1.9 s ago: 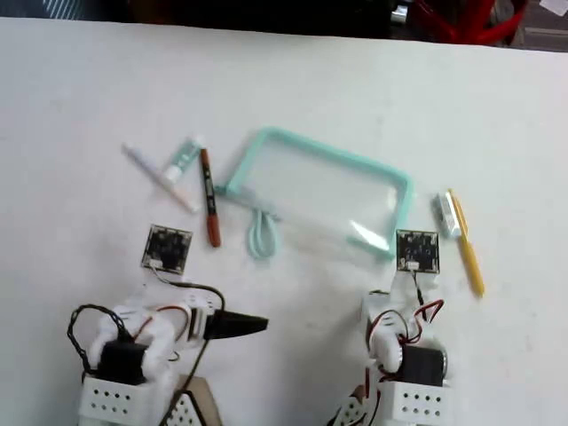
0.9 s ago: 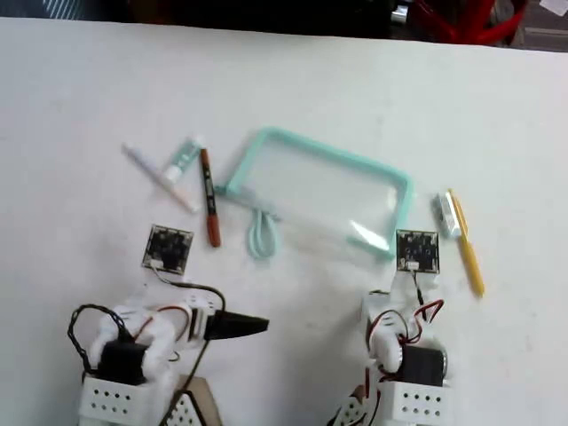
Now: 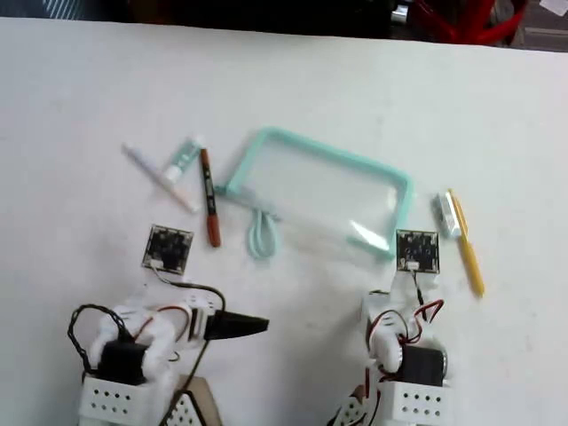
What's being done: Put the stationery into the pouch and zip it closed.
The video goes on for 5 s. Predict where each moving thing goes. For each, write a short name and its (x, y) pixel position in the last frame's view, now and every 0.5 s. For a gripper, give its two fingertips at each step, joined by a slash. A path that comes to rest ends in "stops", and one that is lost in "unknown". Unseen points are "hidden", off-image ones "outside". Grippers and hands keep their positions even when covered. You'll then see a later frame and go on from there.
clear zip pouch with teal trim: (315, 193) (315, 193) (315, 193) (315, 193) (315, 193) (315, 193) (315, 193) (316, 193) (324, 193) (338, 193) (332, 176)
left gripper: (173, 289)/(269, 324) (170, 283)/(262, 323) (167, 276)/(254, 322) (168, 271)/(249, 320) (144, 259)/(226, 283) (111, 250)/(184, 251) (76, 242)/(139, 222) (73, 241)/(133, 219) (76, 242)/(138, 220) (78, 240)/(145, 221) (113, 238)/(190, 239)
right gripper: (393, 289)/(404, 289) (392, 264)/(401, 265) (390, 239)/(399, 240) (374, 234)/(388, 227) (349, 225)/(367, 213) (290, 215)/(310, 197) (222, 204)/(245, 181) (213, 203)/(233, 181) (230, 195)/(241, 183) (243, 193)/(250, 185) (245, 154)/(253, 148)

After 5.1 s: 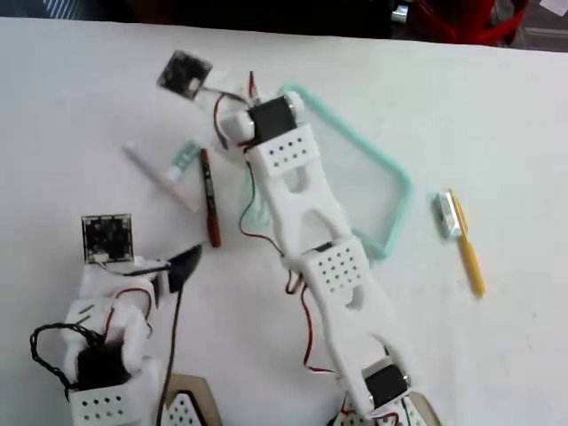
clear zip pouch with teal trim: (330, 172) (306, 162) (303, 164) (300, 166) (298, 182) (295, 179) (296, 169) (310, 155) (295, 161) (286, 185) (283, 191)
left gripper: (122, 237)/(201, 244) (177, 234)/(257, 264) (201, 209)/(283, 242) (226, 184)/(309, 219) (241, 176)/(314, 211) (240, 184)/(289, 194) (241, 184)/(280, 187) (245, 179)/(271, 187) (243, 181)/(278, 196) (259, 190)/(307, 228) (258, 183)/(308, 224)
right gripper: (246, 145)/(254, 138) (231, 71)/(240, 67) (251, 81)/(261, 77) (271, 92)/(281, 88) (280, 111)/(290, 107) (280, 111)/(290, 107) (288, 91)/(298, 87) (337, 72)/(346, 69) (311, 80)/(320, 77) (283, 115)/(293, 111) (277, 125)/(286, 120)

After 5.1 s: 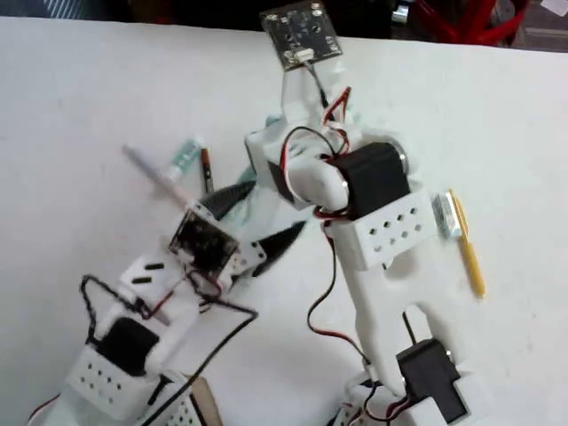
clear zip pouch with teal trim: (283, 191) (278, 193) (274, 193) (275, 184) (277, 182) (275, 186) (272, 191) stops
left gripper: (257, 181)/(306, 221) (254, 184)/(308, 219) (252, 182)/(282, 198) (251, 182)/(278, 189) (248, 183)/(277, 190) (242, 189)/(287, 203) (236, 196)/(300, 218) (232, 200)/(304, 225) (230, 201)/(301, 227) stops
right gripper: (276, 125)/(286, 121) (267, 130)/(277, 124) (266, 127)/(275, 121) (297, 107)/(306, 102) (330, 106)/(340, 103) (332, 114)/(344, 111) (327, 124)/(341, 120) (359, 144)/(379, 144) (416, 172)/(445, 177) (458, 201)/(493, 212) (460, 220)/(486, 227)

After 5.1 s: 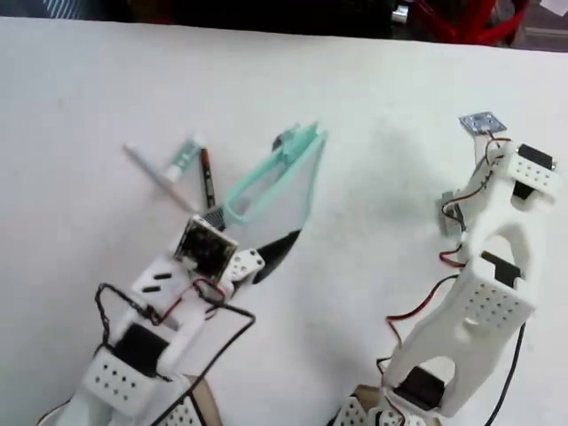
yellow pen: hidden hidden (493, 232) (455, 168) (336, 115) (251, 114) hidden hidden hidden hidden hidden
right gripper: (461, 223)/(485, 229) (468, 225)/(479, 228) (485, 205)/(496, 208) (447, 132)/(466, 131) (324, 88)/(351, 79) (239, 98)/(270, 82) (247, 118)/(287, 93) (254, 137)/(304, 104) (286, 139)/(338, 109) (376, 149)/(425, 137) (430, 183)/(469, 186)

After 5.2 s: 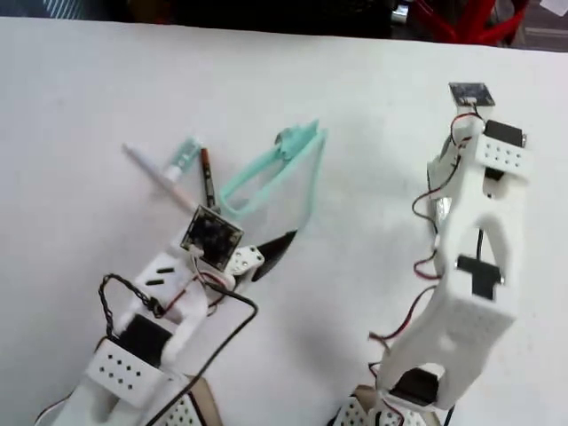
white eraser in sleeve: (442, 215) (442, 215) (441, 215) (427, 199) (383, 182) (324, 170) (265, 159) (253, 163) hidden hidden hidden
right gripper: (433, 200)/(469, 207) (434, 207)/(465, 213) (433, 212)/(457, 218) (419, 196)/(437, 198) (373, 176)/(391, 175) (309, 161)/(328, 155) (246, 147)/(265, 135) (233, 151)/(252, 139) (247, 146)/(269, 136) (264, 138)/(291, 129) (281, 130)/(313, 122)

